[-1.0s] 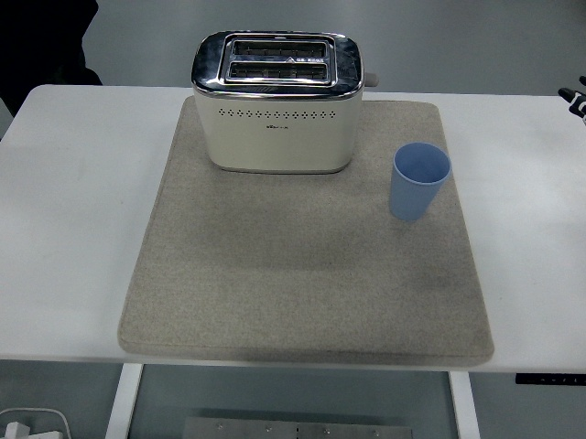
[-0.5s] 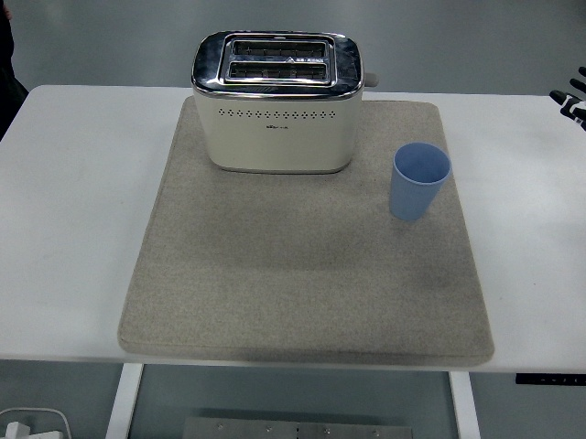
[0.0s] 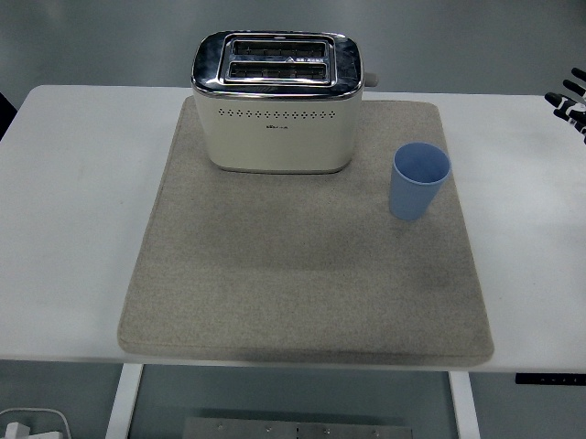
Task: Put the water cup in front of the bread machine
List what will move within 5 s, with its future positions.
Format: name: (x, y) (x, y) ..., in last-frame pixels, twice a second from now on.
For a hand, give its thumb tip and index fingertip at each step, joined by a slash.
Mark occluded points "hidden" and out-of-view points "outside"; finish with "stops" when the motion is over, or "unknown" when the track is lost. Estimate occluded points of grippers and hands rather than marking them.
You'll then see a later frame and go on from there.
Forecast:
blue plastic cup: (418, 180) (418, 180) (418, 180) (418, 180) (418, 180) (418, 180) (418, 180) (412, 176) (403, 172) (355, 176) (300, 183)
black and white robot hand: (546, 95)/(572, 70) (529, 122)/(551, 89) (508, 160)/(523, 114) (489, 191)/(498, 136) (461, 211)/(466, 152) (431, 211)/(438, 154) (407, 204)/(421, 154) (398, 198)/(412, 150) (391, 191)/(403, 145) (344, 197)/(356, 147) (290, 202)/(302, 153)

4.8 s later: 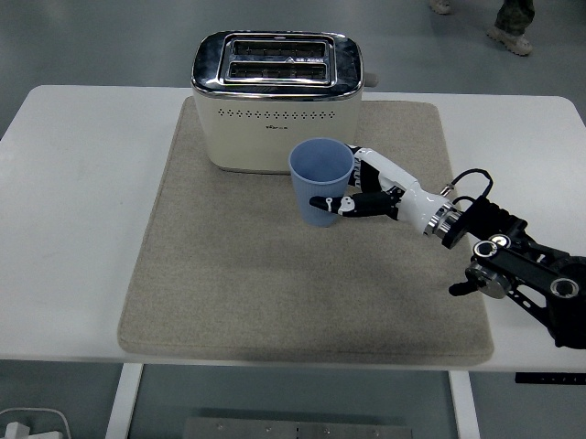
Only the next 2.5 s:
blue plastic cup: (320, 180) (277, 186) (280, 188) (284, 190) stops
black and white robot hand: (310, 201)/(322, 151) (267, 204)/(279, 156) (276, 204)/(282, 149) (297, 203)/(297, 142) (374, 190)/(374, 132) (486, 144)/(507, 102)

